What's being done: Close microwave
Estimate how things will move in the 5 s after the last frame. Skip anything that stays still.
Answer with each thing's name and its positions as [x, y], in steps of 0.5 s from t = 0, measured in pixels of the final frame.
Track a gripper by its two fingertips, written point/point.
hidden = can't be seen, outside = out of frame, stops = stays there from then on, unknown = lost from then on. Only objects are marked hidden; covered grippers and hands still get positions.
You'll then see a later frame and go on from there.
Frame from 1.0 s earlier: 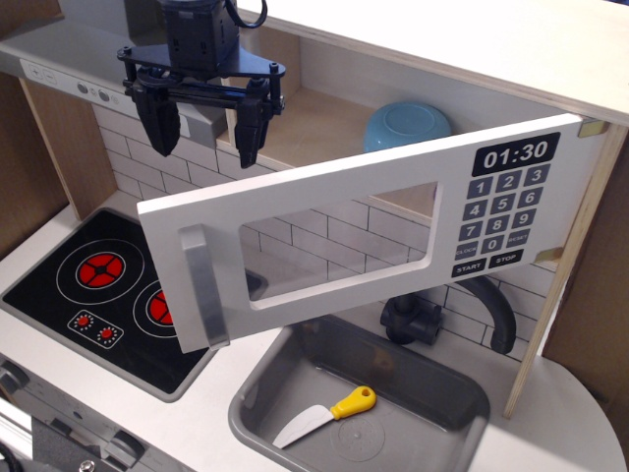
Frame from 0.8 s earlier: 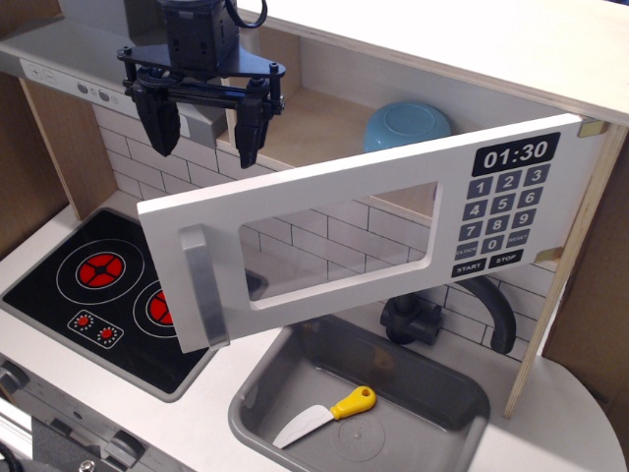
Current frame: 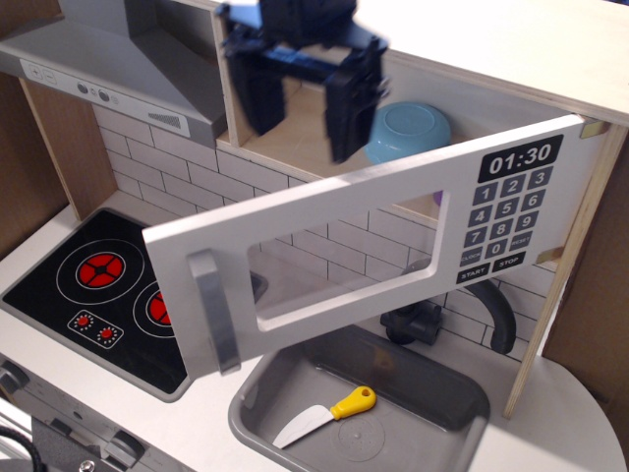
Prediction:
white toy microwave door: [379, 240] [379, 237] [377, 235] [373, 199] [374, 185] [374, 185] [374, 183] [385, 159] [395, 136] stops
black robot gripper: [264, 133]/[341, 161] [271, 123]/[343, 158] [252, 151]/[314, 198] [244, 109]/[309, 150] [239, 106]/[311, 150] [254, 205]/[325, 255] [255, 249]/[329, 279] [266, 206]/[333, 234] [276, 164]/[336, 188] [280, 154]/[339, 178] [266, 165]/[323, 193]

